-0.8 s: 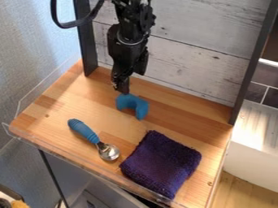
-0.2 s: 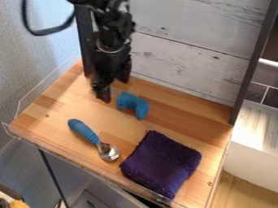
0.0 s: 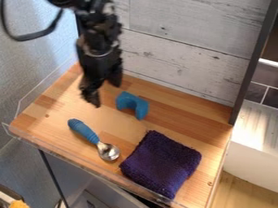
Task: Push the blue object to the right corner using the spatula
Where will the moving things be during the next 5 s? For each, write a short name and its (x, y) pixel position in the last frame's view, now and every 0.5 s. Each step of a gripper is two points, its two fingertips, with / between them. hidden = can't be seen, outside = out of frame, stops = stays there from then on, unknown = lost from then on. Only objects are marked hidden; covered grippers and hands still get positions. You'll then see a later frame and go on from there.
blue-handled metal spoon: (94, 140) (94, 140) (94, 140) (96, 138) (93, 135) (85, 119) (79, 92) (77, 71) (84, 74) (91, 76) (102, 83)
blue arch block: (132, 105) (132, 105) (132, 105) (132, 105) (132, 105) (132, 105) (132, 105) (132, 105) (132, 105) (132, 105) (140, 109)
black robot gripper: (97, 106)/(117, 86) (82, 125)/(102, 105) (74, 139)/(95, 121) (79, 140)/(95, 127) (78, 136)/(89, 127) (70, 119)/(81, 110) (64, 90)/(75, 81) (61, 68)/(72, 60) (70, 72)/(81, 63) (80, 75)/(90, 67) (92, 82)/(102, 74)

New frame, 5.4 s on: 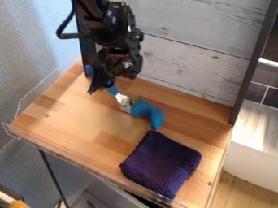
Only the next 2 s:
blue-handled metal spoon: (112, 90) (125, 96) (134, 99) (138, 99) (142, 98)
blue arch block: (148, 113) (163, 120) (176, 126) (186, 131) (195, 135)
black robot gripper: (103, 88)/(113, 80) (116, 94)/(125, 86) (125, 97)/(134, 89) (128, 96)/(137, 88) (132, 96)/(141, 87)

